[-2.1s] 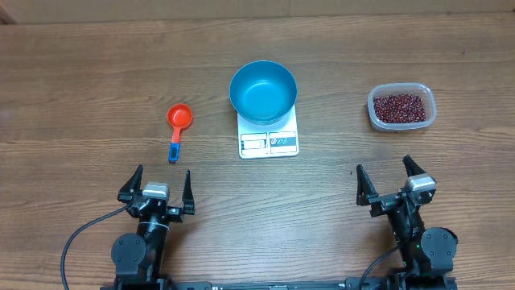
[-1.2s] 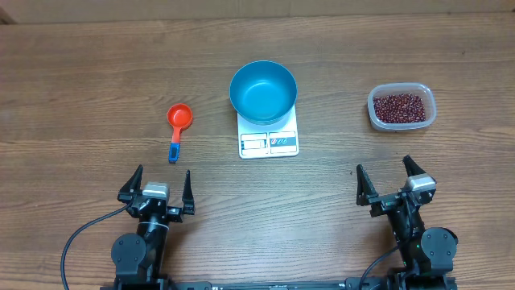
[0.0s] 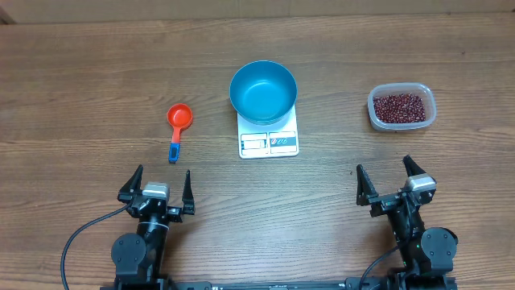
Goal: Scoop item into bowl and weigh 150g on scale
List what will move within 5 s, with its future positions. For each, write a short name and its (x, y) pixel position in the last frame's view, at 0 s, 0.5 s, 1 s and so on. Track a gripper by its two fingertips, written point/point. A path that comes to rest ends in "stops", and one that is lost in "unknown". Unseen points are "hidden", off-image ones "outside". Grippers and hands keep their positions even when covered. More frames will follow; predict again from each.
robot's left gripper: (144, 167)/(188, 172) (144, 167)/(188, 172) (144, 167)/(188, 172) (144, 168)/(188, 172) (142, 171)/(186, 175) (136, 161)/(182, 165) (132, 129)/(178, 133) (137, 115)/(180, 118) (139, 106)/(179, 110) (132, 114)/(171, 116) (143, 125)/(179, 126)

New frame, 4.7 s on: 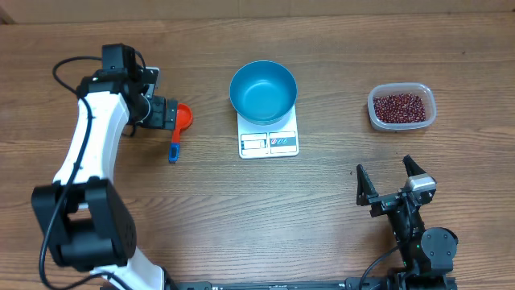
red scoop with blue handle tip: (179, 127) (179, 127) (179, 127) (179, 127) (179, 127) (179, 126) (179, 125) (172, 126) (167, 125) (164, 120) (163, 124)
robot's left gripper: (136, 118)/(174, 120) (145, 125)/(180, 127) (145, 120)/(180, 122) (145, 120)/(180, 122) (147, 120)/(181, 119) (149, 123)/(183, 122) (150, 124)/(182, 122) (163, 123)/(169, 123) (166, 121)/(166, 121) (164, 117)/(164, 117) (143, 109)/(143, 109)

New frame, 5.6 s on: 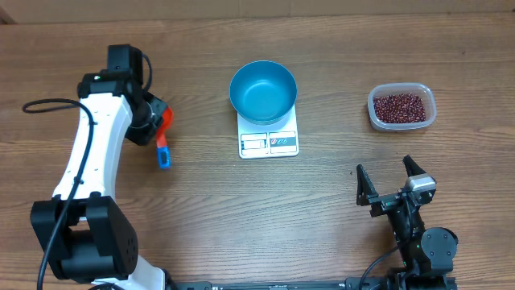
red scoop with blue handle tip: (162, 130) (180, 139) (202, 144) (222, 143) (232, 136) (243, 129) (251, 120) (254, 110) (255, 107) (256, 108) (261, 108)
robot's left gripper: (155, 130)/(155, 130) (180, 150)/(180, 150) (197, 152)/(197, 151) (224, 154)/(224, 154) (233, 138)/(233, 137) (239, 137)/(239, 136) (244, 129)/(244, 129) (249, 115)/(249, 114) (249, 115)/(249, 114) (249, 116)/(249, 116) (255, 118)/(255, 118)
robot's right gripper: (361, 166)/(404, 158) (361, 166)/(404, 158) (361, 166)/(404, 158) (361, 166)/(404, 158) (361, 166)/(403, 158) (367, 162)/(395, 155) (379, 137)/(404, 144) (347, 110)/(359, 123) (316, 116)/(324, 125) (284, 126)/(301, 130) (283, 121)/(302, 125)

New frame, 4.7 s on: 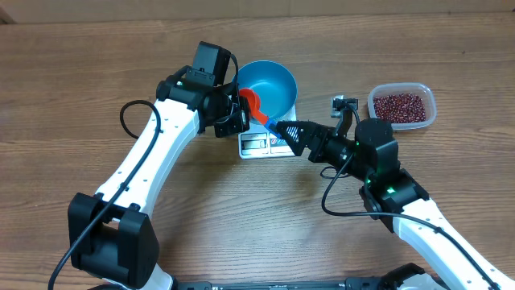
red scoop with blue handle tip: (257, 109) (263, 108) (269, 108) (273, 107) (277, 108) (278, 108) (279, 108) (280, 108) stops
robot's left gripper: (251, 117)/(251, 117) (259, 116)/(259, 116) (263, 113)/(263, 112) (267, 114)/(267, 114) (271, 115)/(271, 114) (273, 115)/(273, 114) (274, 115)/(274, 115) (275, 116)/(275, 115) (275, 116)/(275, 115) (275, 115)/(275, 115) (277, 137)/(275, 96)
robot's right gripper: (280, 125)/(299, 128) (284, 121)/(302, 124) (279, 123)/(297, 127) (274, 124)/(288, 126) (278, 122)/(286, 123) (280, 122)/(285, 123) (282, 121)/(285, 122) (284, 121)/(285, 121) (286, 120)/(287, 120) (287, 117)/(288, 117) (289, 115)/(289, 115)

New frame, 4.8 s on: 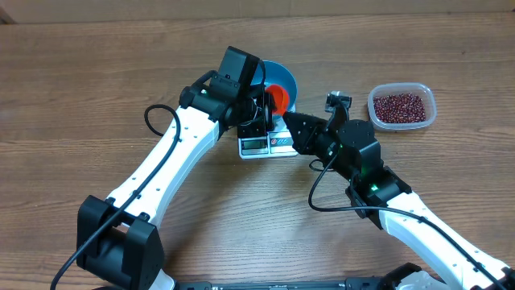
red scoop with blue handle tip: (282, 107) (284, 106) (286, 106) (290, 109) (309, 114) (338, 119) (348, 120) (353, 120) (360, 114) (372, 107) (377, 105)
robot's left gripper: (276, 125)/(275, 107) (276, 137)/(275, 95) (236, 111)/(248, 74) (198, 104)/(228, 78) (191, 98)/(228, 88) (207, 101)/(214, 102) (223, 107)/(223, 107) (240, 114)/(240, 114) (246, 124)/(246, 124) (249, 135)/(249, 135) (262, 137)/(262, 137)
robot's right gripper: (288, 115)/(288, 115) (290, 114)/(290, 114) (292, 113)/(292, 113) (295, 117)/(295, 117) (316, 121)/(316, 121) (350, 127)/(350, 127) (357, 128)/(357, 128) (357, 128)/(357, 128) (365, 121)/(365, 121) (376, 115)/(376, 115) (378, 114)/(378, 114)

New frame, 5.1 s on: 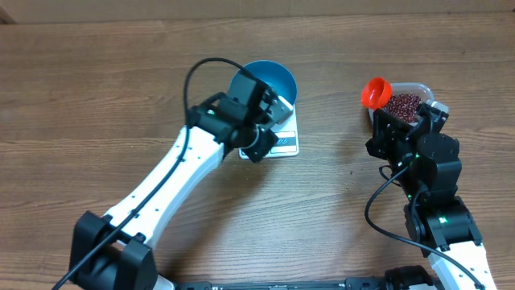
robot's left gripper: (266, 139)/(267, 139) (277, 147)/(277, 147) (277, 143)/(277, 143) (277, 145)/(277, 145) (275, 140)/(275, 140) stops

